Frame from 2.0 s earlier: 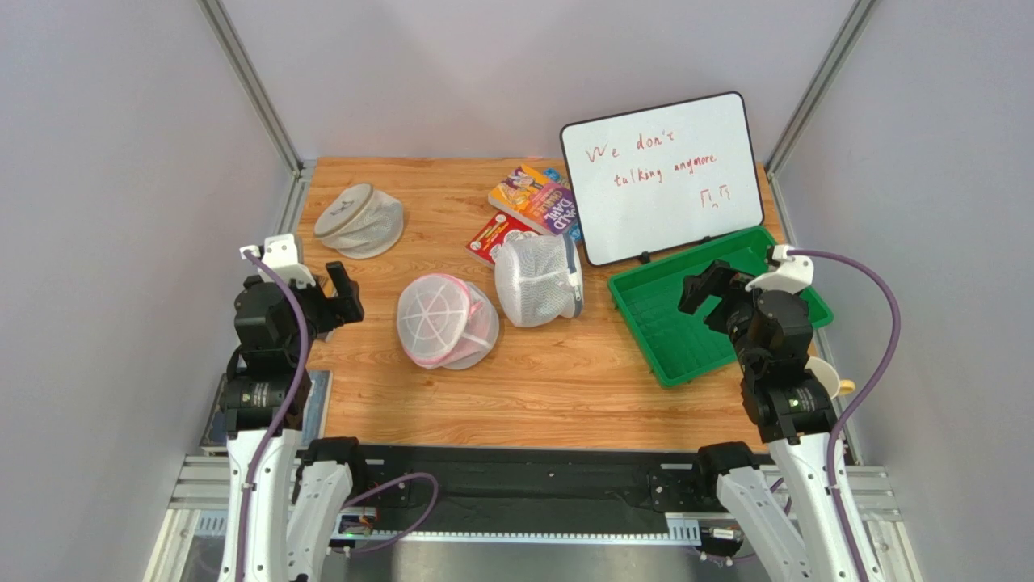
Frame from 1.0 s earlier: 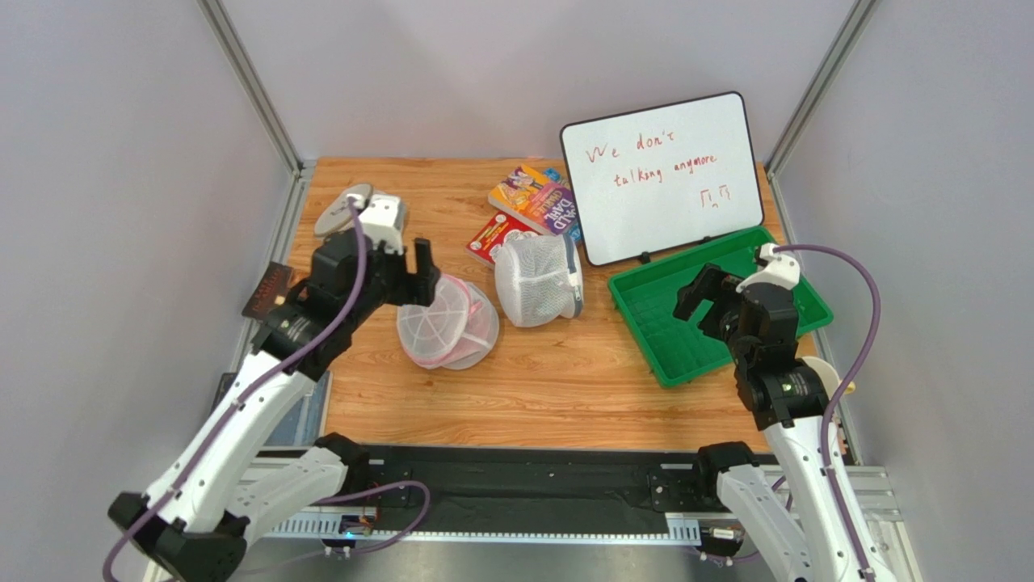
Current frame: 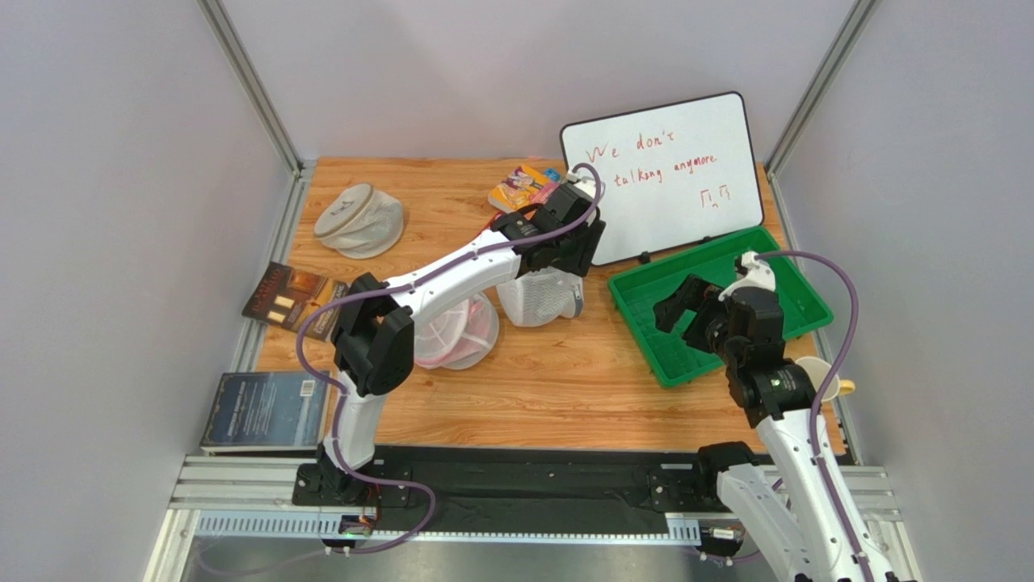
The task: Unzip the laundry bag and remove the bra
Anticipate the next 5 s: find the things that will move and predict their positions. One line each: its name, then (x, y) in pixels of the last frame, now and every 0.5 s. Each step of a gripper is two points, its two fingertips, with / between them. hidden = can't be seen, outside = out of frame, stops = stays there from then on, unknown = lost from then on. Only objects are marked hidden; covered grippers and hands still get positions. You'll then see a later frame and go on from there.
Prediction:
white mesh laundry bag with grey zipper: (538, 280) (538, 281) (559, 302) (564, 309) (564, 312) (564, 312) (565, 314) (570, 318) (576, 324) stops
robot's left gripper: (561, 253)/(586, 263) (572, 264)/(572, 264) (574, 281)/(574, 281) (577, 288)/(577, 288) (577, 291)/(577, 291) (577, 292)/(577, 292) (578, 293)/(578, 293) (577, 294)/(577, 294) (582, 299)/(582, 299) stops
robot's right gripper: (657, 306)/(699, 321) (638, 309)/(672, 321) (580, 319)/(603, 320) (567, 326)/(583, 326) (567, 329)/(576, 329) (569, 329)/(575, 329) (571, 328)/(574, 328) (574, 331)/(574, 331) (578, 336)/(581, 335) (569, 339)/(580, 337) (568, 335)/(570, 334)

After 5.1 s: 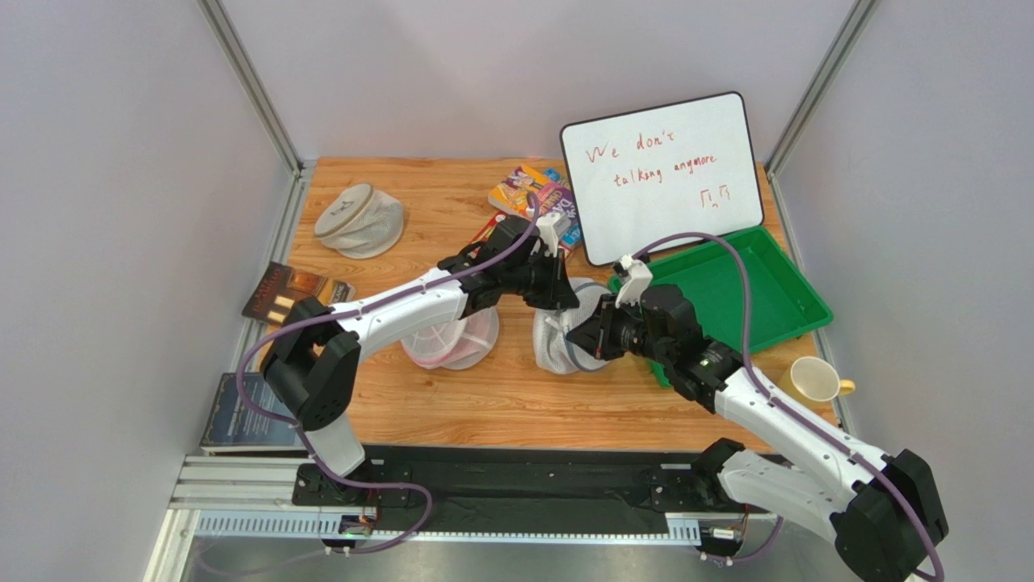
white mesh laundry bag with grey zipper: (577, 325) (575, 325) (572, 323) (567, 319) (556, 320) (551, 325) (548, 333) (549, 336) (551, 331) (550, 323) (548, 322)
robot's left gripper: (578, 303)/(578, 303) (577, 303)/(577, 303) (574, 301)/(574, 301) (577, 297)/(578, 297) (542, 291)/(572, 302) (534, 324)/(564, 338) (547, 322)/(574, 334) (566, 330)/(566, 330) (563, 320)/(563, 320) (553, 305)/(553, 305) (555, 292)/(555, 292)
robot's right gripper: (569, 335)/(569, 335) (570, 336)/(570, 336) (574, 352)/(574, 352) (575, 357)/(575, 357) (571, 355)/(571, 355) (562, 345)/(562, 345) (558, 351)/(558, 351) stops

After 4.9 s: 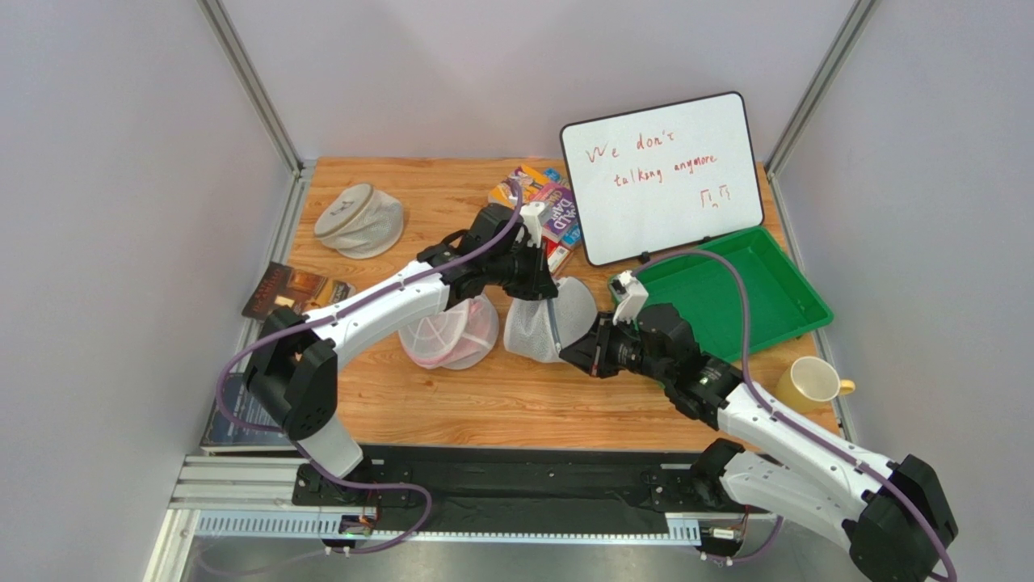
robot's left gripper: (555, 291)/(555, 291) (534, 279)/(562, 288) (523, 312)/(551, 324) (539, 322)/(561, 330) (553, 331)/(553, 332) (558, 322)/(558, 322) (555, 304)/(555, 304) (561, 288)/(561, 288) (540, 290)/(563, 298) (533, 332)/(555, 341) (543, 334)/(564, 342)

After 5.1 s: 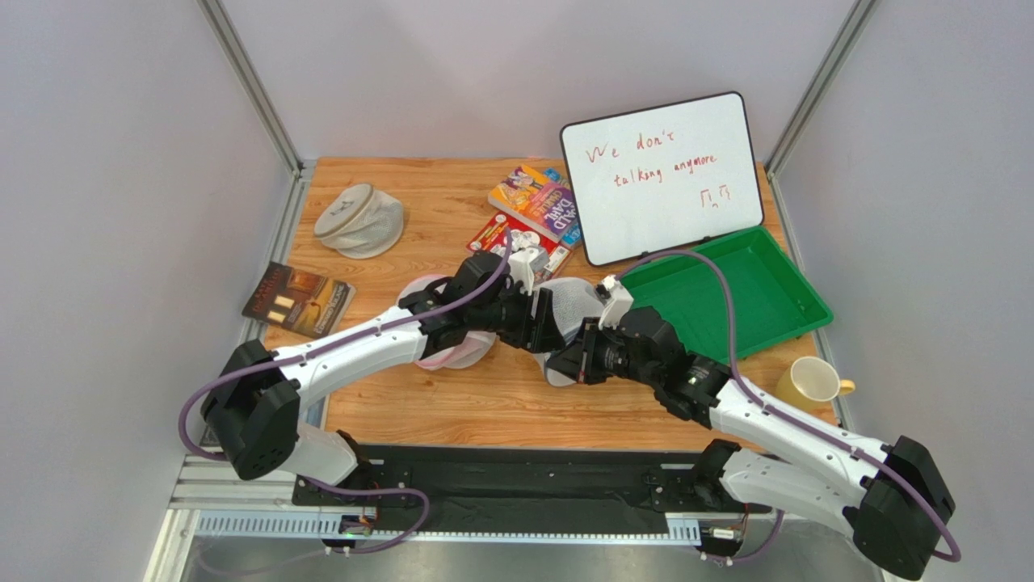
robot's left gripper: (544, 336)/(565, 344) (562, 344)/(562, 344) (570, 333)/(570, 333) (570, 322)/(570, 322) (568, 311)/(568, 311) (549, 314)/(572, 321) (540, 337)/(561, 345) (544, 341)/(552, 343) (552, 341)/(552, 341) (555, 327)/(555, 327) (562, 318)/(562, 318)

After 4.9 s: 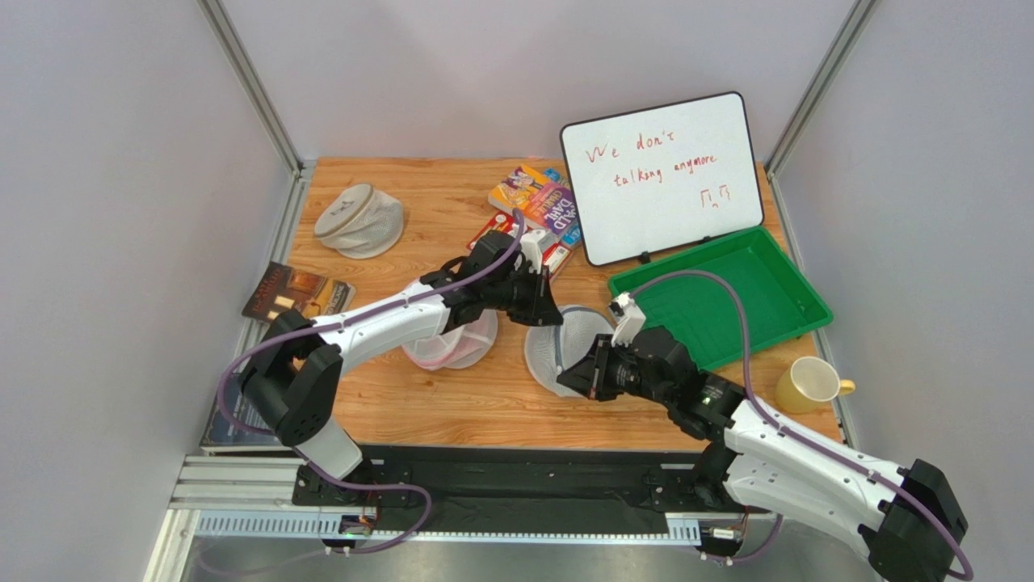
robot's left gripper: (561, 319)/(561, 319) (534, 303)/(561, 311) (541, 343)/(564, 353) (548, 348)/(564, 354) (557, 352)/(557, 352) (559, 346)/(559, 346) (558, 330)/(558, 330) (560, 318)/(571, 322) (531, 329)/(555, 338) (543, 352)/(565, 359) (559, 358)/(559, 358)

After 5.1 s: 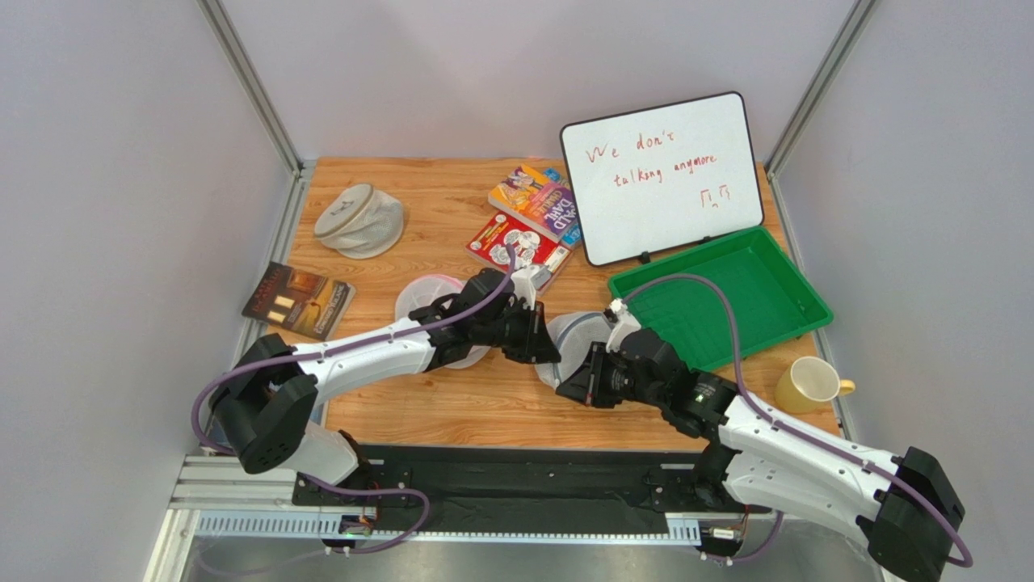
robot's left gripper: (559, 358)/(559, 358) (564, 351)/(564, 351) (561, 336)/(561, 336) (561, 329)/(561, 329) (539, 329)/(561, 336) (546, 356)/(560, 360) (560, 358)/(560, 358) (563, 350)/(563, 350) (551, 331)/(551, 331) stops
robot's right gripper: (558, 391)/(558, 391) (559, 389)/(559, 389) (561, 386)/(561, 386) (563, 387)/(563, 387) (561, 392)/(561, 392) (554, 384)/(554, 384) (554, 384)/(554, 384) (553, 383)/(553, 383) (554, 389)/(554, 389) (556, 390)/(563, 390) (602, 342)/(625, 342)

